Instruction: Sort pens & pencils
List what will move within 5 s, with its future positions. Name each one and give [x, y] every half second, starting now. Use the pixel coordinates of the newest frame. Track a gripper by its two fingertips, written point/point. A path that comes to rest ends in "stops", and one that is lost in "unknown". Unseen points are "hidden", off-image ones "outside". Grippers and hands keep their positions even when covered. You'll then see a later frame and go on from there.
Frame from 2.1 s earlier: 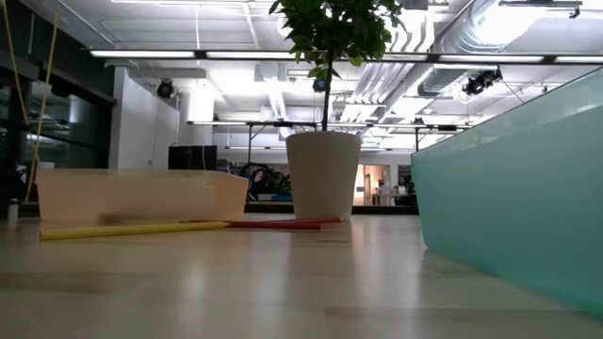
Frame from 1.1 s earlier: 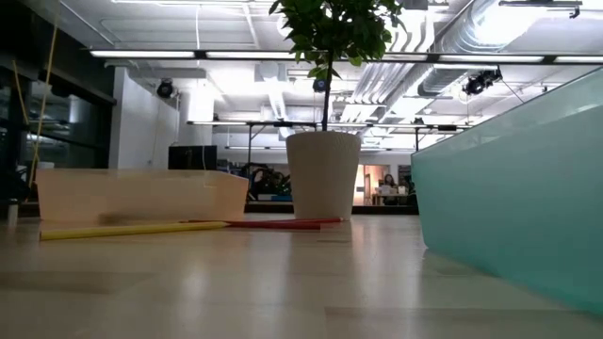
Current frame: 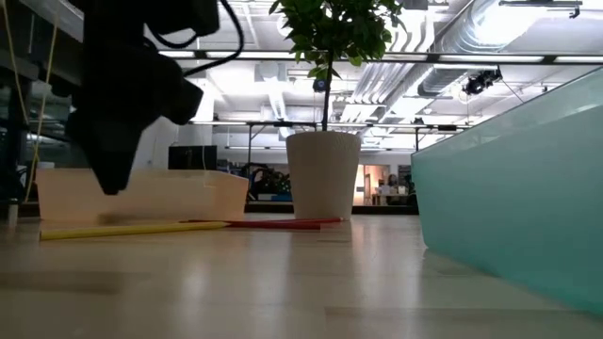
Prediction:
robot's left gripper: [111, 195]/[117, 191] [133, 211]/[139, 210] [140, 206]/[146, 205] [131, 201]/[136, 201] [134, 211]/[137, 214] [146, 209]/[150, 212] [144, 216]/[150, 220] [136, 232]/[141, 237] [138, 233]/[143, 237] [143, 234]/[148, 238] [148, 236]/[148, 236]

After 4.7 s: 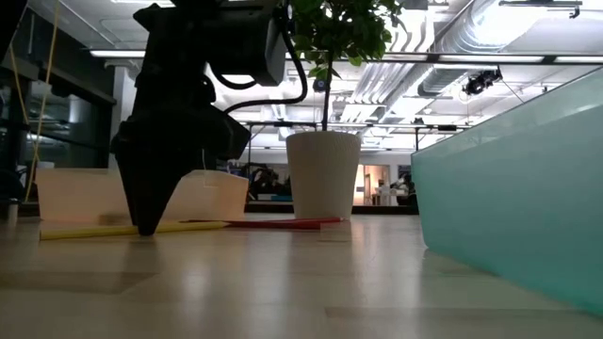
yellow pencil: [135, 231] [151, 223] [171, 199] [212, 145] [265, 58] hidden hidden hidden hidden hidden hidden
robot's left gripper: [144, 234]/[149, 237] [150, 233]/[151, 233] [165, 211]/[166, 211] [202, 154]/[203, 154] [268, 60]/[268, 60] outside outside outside outside outside outside

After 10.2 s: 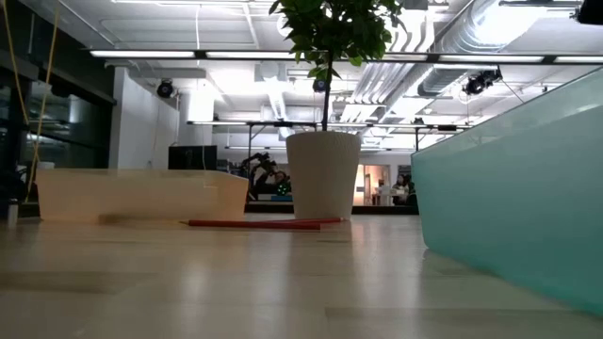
robot's left gripper: outside outside outside [211, 28]/[211, 28] [235, 109]/[235, 109] [236, 170]/[236, 170] [239, 191]/[239, 191] [246, 207]/[246, 207] [257, 206]/[251, 205] [274, 201]/[269, 201] [297, 189]/[293, 189]
robot's right gripper: outside [598, 39]/[594, 44] [600, 56]/[589, 70] outside outside outside outside outside stops

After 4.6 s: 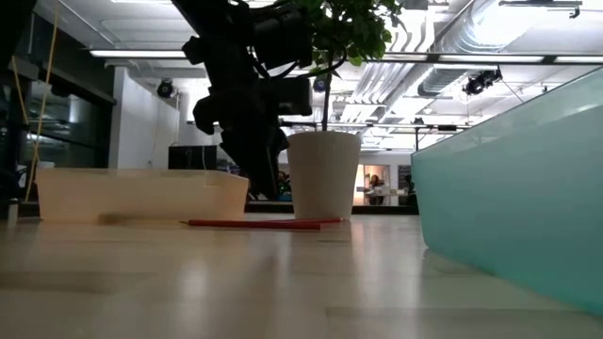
robot's left gripper: [277, 200]/[273, 199] [292, 198]/[288, 199] [282, 212]/[275, 214] [278, 223]/[271, 224] [299, 203]/[293, 205] [292, 207]/[287, 208] [288, 214]/[282, 215] [290, 214]/[284, 214] [276, 224]/[270, 225] [267, 233]/[260, 233] [271, 230]/[265, 231]

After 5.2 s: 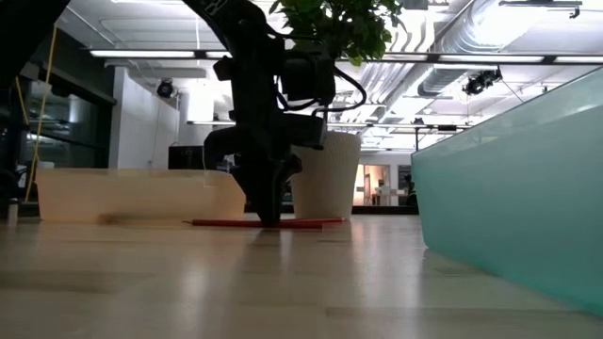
red pencil: [254, 224] [254, 223] [261, 198] [280, 144] [293, 72] [296, 12] hidden hidden hidden hidden hidden
robot's left gripper: [271, 230]/[267, 231] [269, 227]/[268, 227] [278, 196]/[278, 196] [298, 143]/[298, 143] [314, 52]/[314, 52] outside outside outside stops

